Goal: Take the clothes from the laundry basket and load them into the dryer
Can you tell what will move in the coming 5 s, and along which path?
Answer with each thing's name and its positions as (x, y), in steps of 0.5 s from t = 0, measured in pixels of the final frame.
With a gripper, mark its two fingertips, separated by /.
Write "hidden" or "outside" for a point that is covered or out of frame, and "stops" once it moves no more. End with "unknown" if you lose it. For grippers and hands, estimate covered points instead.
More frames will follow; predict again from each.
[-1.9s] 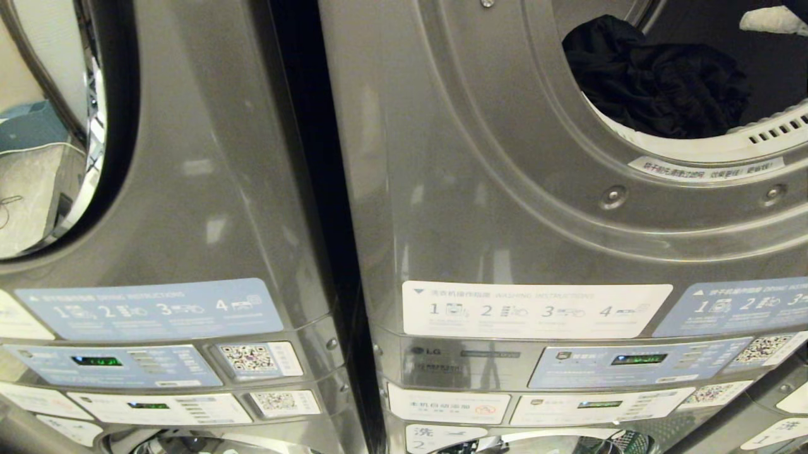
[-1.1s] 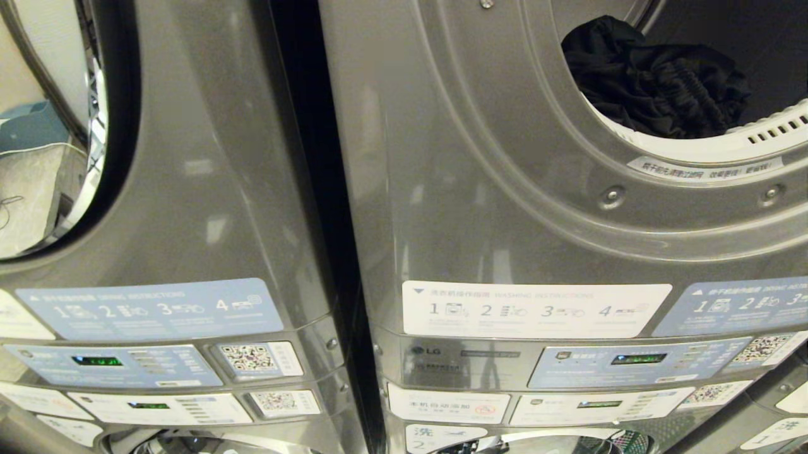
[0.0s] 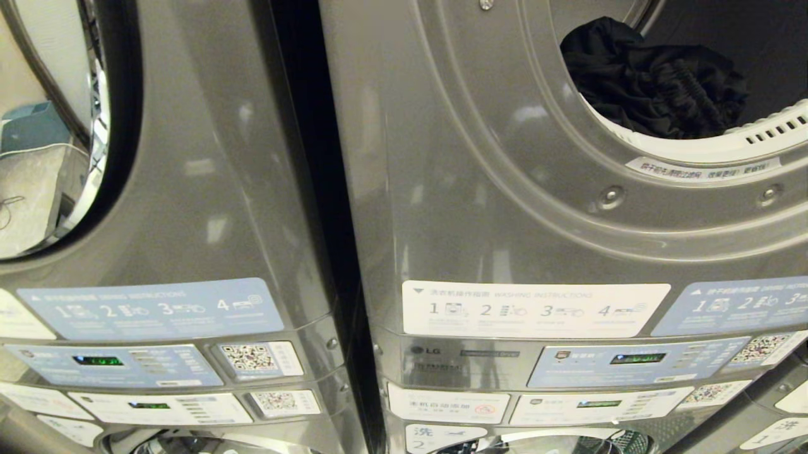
black garment: (653, 83) (653, 83) (623, 72) (596, 62) (577, 56) (573, 54) (573, 54) (573, 55) (556, 55) (514, 56) (462, 57)
round glass dryer door: hidden hidden hidden hidden hidden hidden hidden hidden hidden (795, 38) (776, 36)

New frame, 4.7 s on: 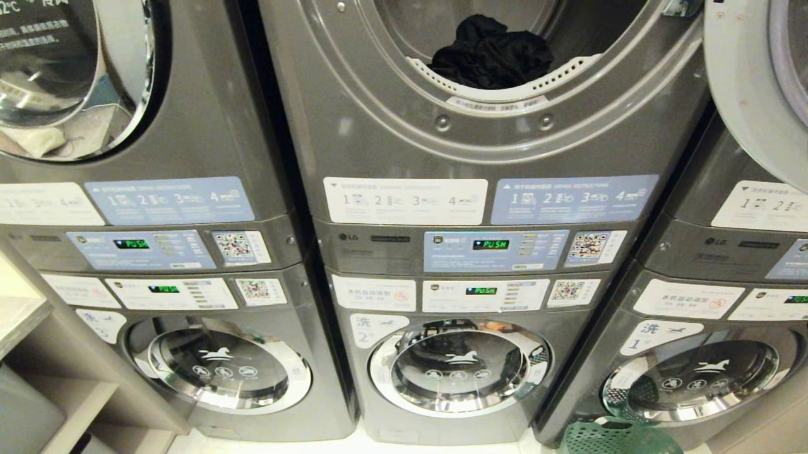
black garment: (490, 57) (437, 57) (388, 58) (334, 61) (287, 63) (287, 64) (293, 78) (311, 114) (319, 134) stops
round glass dryer door: (788, 38) (765, 35) (726, 32) (679, 25) (634, 23) (633, 23) (622, 30) (608, 47) (603, 66) stops

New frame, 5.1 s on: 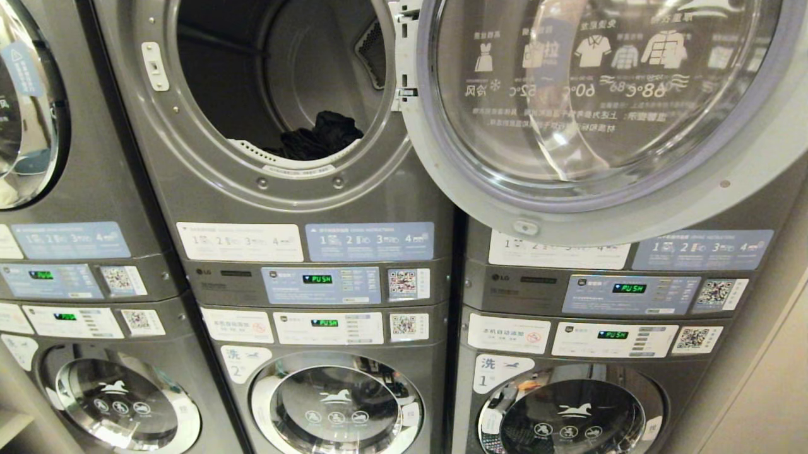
round glass dryer door: (602, 71) (602, 71) (602, 71) (602, 71) (604, 71) (605, 72) (598, 74) (571, 77) (524, 78) (453, 78) (307, 74)
right gripper: outside outside outside (780, 162)/(784, 153) (763, 162)/(767, 153) (747, 182)/(752, 173) (735, 203)/(741, 193) (720, 203)/(727, 190) (651, 187)/(657, 173) (514, 176)/(519, 160) (355, 171)/(360, 157)

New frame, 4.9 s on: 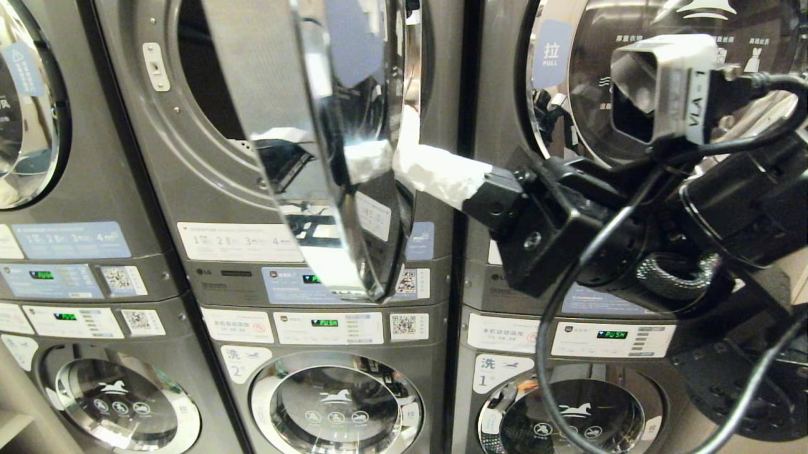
round glass dryer door: (326, 76) (254, 70) (224, 68) stops
right gripper: (395, 164)/(400, 149) (246, 190)/(251, 178) (336, 158)/(341, 148) (571, 196)/(577, 189) (723, 345)/(730, 336) (737, 422)/(745, 412) outside outside outside outside outside

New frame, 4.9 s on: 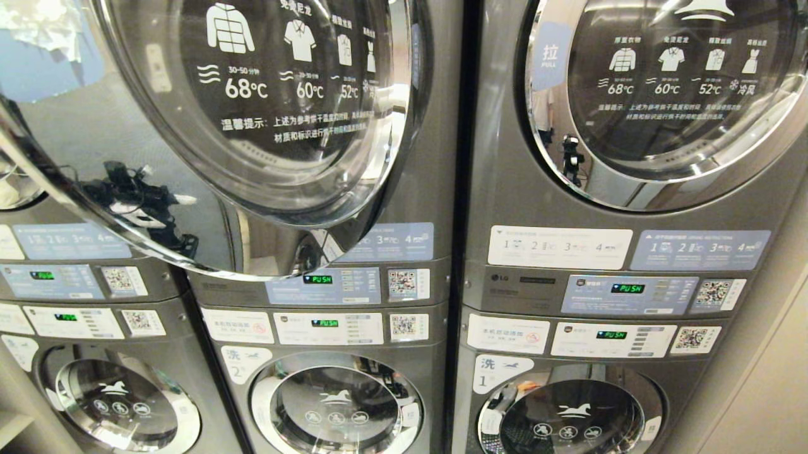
round glass dryer door: (225, 68) (225, 68) (225, 68) (225, 68) (225, 68) (217, 67) (211, 66) (210, 66) (218, 66) (232, 66) (247, 67)
left gripper: outside outside outside outside outside outside outside outside (25, 40)/(17, 40) (76, 42)/(67, 42) (112, 66)/(103, 66)

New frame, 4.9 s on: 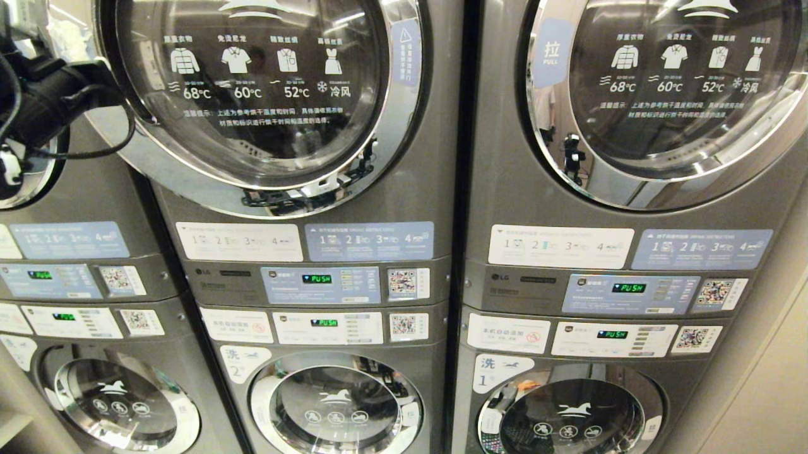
round glass dryer door: (245, 67) (254, 68) (261, 68) stops
left gripper: (105, 62)/(96, 62) (132, 77)/(124, 77) (154, 90)/(146, 90) (156, 81)/(148, 81) (156, 75)/(149, 75) (144, 78)/(136, 78) (132, 81)/(124, 81) (133, 86)/(125, 86) (149, 91)/(141, 91) (141, 71)/(133, 71) (106, 22)/(97, 22)

